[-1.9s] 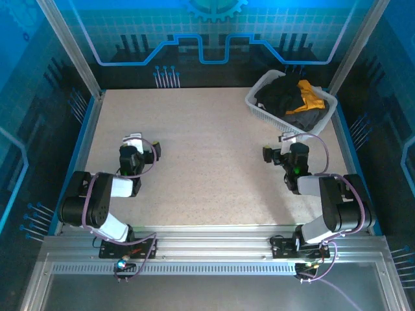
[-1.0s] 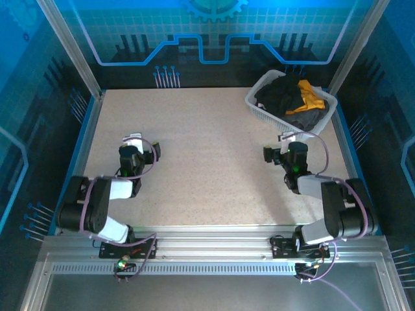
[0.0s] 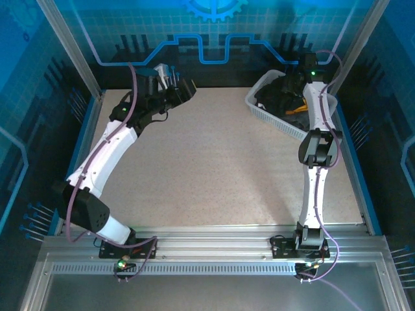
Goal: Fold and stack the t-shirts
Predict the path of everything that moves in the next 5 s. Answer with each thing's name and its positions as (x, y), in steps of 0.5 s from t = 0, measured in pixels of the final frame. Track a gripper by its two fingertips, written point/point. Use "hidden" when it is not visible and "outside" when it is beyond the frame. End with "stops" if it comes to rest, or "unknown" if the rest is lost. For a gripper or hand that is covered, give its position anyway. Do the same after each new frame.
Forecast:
black t-shirt: (279, 95) (279, 95) (278, 87) (263, 87) (218, 147) (208, 163) (207, 165) (207, 165) (207, 164) (215, 160) (213, 150)
robot's left gripper: (170, 93)/(187, 86) (170, 103)/(184, 98) (171, 108)/(185, 103) (164, 109)/(178, 104) (148, 116)/(161, 110) (153, 153)/(166, 147) (178, 191)/(187, 185) (182, 184)/(182, 184) (168, 178)/(169, 178) (142, 167)/(143, 167) (133, 145)/(133, 145)
robot's right gripper: (291, 86)/(306, 93) (294, 89)/(294, 90) (300, 57)/(301, 57) (296, 19)/(297, 19) (181, 72)/(183, 72) (189, 122)/(202, 122) (255, 152)/(268, 155) (234, 172)/(245, 172) (242, 161)/(242, 161) (261, 123)/(261, 123) (274, 109)/(275, 109)

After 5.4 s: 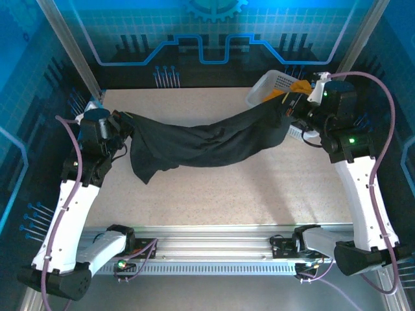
black t-shirt: (207, 141) (211, 133) (205, 153) (202, 160) (201, 162) (201, 162) (202, 162) (204, 162) (204, 160) (199, 151) (198, 144)
robot's left gripper: (118, 117)/(118, 117) (109, 107)/(110, 106) (116, 99)/(117, 98) (119, 157)/(129, 147) (125, 199)/(136, 188) (132, 194)/(135, 191) (130, 184)/(131, 183) (128, 171)/(128, 171) (129, 170)/(129, 170) (135, 156)/(135, 156) (139, 150)/(139, 150)
robot's right gripper: (292, 94)/(292, 94) (305, 88)/(305, 88) (287, 93)/(288, 94) (264, 126)/(274, 132) (255, 152)/(269, 159) (257, 164)/(271, 172) (265, 172)/(276, 182) (263, 192)/(276, 203) (264, 192)/(264, 192) (257, 133)/(257, 133) (255, 119)/(256, 119)

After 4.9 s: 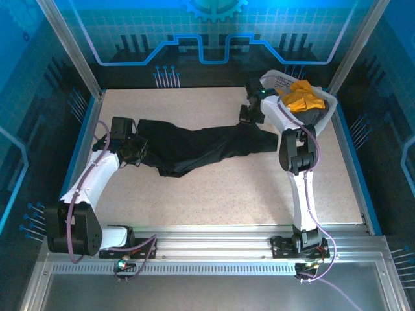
black t-shirt: (198, 146) (203, 139) (204, 123) (198, 119) (189, 129) (185, 93) (179, 73) (184, 125) (184, 128) (184, 134) (187, 140)
white laundry basket: (291, 105) (306, 104) (310, 105) stops
robot's left gripper: (139, 150)/(139, 150) (146, 146)/(146, 146) (139, 114)/(139, 114) (82, 74)/(82, 73) (98, 47)/(98, 47) (87, 26)/(87, 25) (110, 108)/(110, 107) (137, 173)/(140, 163) (142, 169)/(145, 164) (144, 197)/(146, 192) (141, 194)/(144, 187)
robot's right gripper: (249, 120)/(249, 120) (273, 117)/(273, 117) (270, 85)/(270, 85) (300, 57)/(300, 57) (272, 53)/(272, 53) (262, 18)/(262, 18) (284, 68)/(284, 68) (257, 135)/(266, 140) (246, 143)/(253, 146) (254, 156)/(262, 159) (263, 160)/(273, 163)

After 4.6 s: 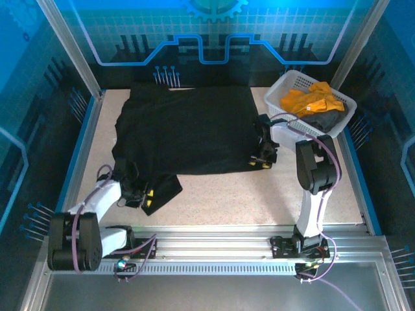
black t-shirt: (184, 136) (188, 141) (188, 141) (188, 141) (188, 141) (188, 141) (189, 149) (193, 155) (193, 145) (193, 142) (193, 142)
robot's left gripper: (144, 202)/(146, 197) (135, 183)/(139, 175) (116, 184)/(121, 176) (137, 217)/(143, 207) (147, 210)/(147, 210) (143, 204)/(143, 204) (135, 210)/(135, 210) (135, 202)/(135, 202) (139, 150)/(139, 150) (139, 137)/(139, 136) (142, 133)/(142, 133)
robot's right gripper: (257, 162)/(266, 164) (260, 154)/(270, 157) (266, 157)/(276, 161) (265, 164)/(276, 170) (272, 169)/(281, 175) (274, 170)/(274, 170) (278, 175)/(278, 175) (280, 185)/(280, 185) (274, 158)/(274, 158) (270, 147)/(270, 147) (271, 146)/(271, 146)

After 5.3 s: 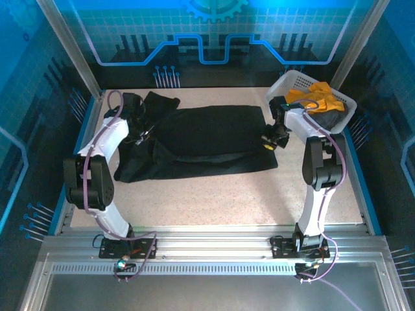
black t-shirt: (193, 141) (193, 140) (193, 140) (193, 141) (206, 155) (207, 157) stops
robot's left gripper: (142, 135)/(142, 134) (133, 137)/(143, 129) (122, 173)/(127, 166) (121, 180)/(124, 175) (131, 192)/(134, 187) (142, 180)/(149, 169) (163, 187)/(168, 178) (168, 168)/(168, 168) (186, 152)/(186, 152) (184, 152)/(191, 150) (154, 167)/(158, 165)
robot's right gripper: (272, 145)/(272, 145) (268, 140)/(276, 145) (265, 152)/(271, 155) (267, 158)/(273, 161) (283, 179)/(289, 183) (257, 149)/(269, 154) (243, 149)/(254, 153) (243, 150)/(254, 155) (244, 150)/(254, 154) (245, 151)/(255, 155) (268, 166)/(274, 170)

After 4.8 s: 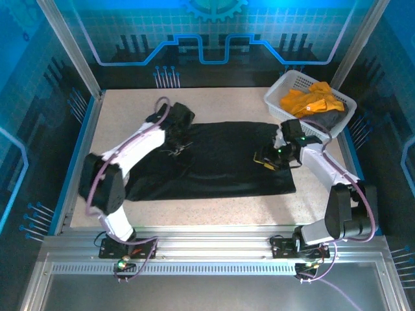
black t-shirt: (207, 159) (207, 160) (202, 167) (195, 170) stops
robot's left gripper: (173, 148)/(180, 145) (150, 180)/(153, 178) (143, 190)/(145, 186) (134, 151)/(141, 142) (140, 114)/(148, 107) (144, 111)/(152, 105) (148, 117)/(149, 117) (152, 116)/(153, 115) (154, 116)/(155, 116) (152, 118)/(152, 118) (150, 124)/(150, 124)
robot's right gripper: (259, 158)/(267, 163) (270, 175)/(276, 179) (266, 190)/(274, 194) (249, 159)/(259, 165) (243, 124)/(253, 129) (251, 131)/(261, 137) (253, 130)/(262, 136) (263, 132)/(272, 138) (263, 127)/(271, 132) (261, 134)/(270, 138) (258, 135)/(269, 138)

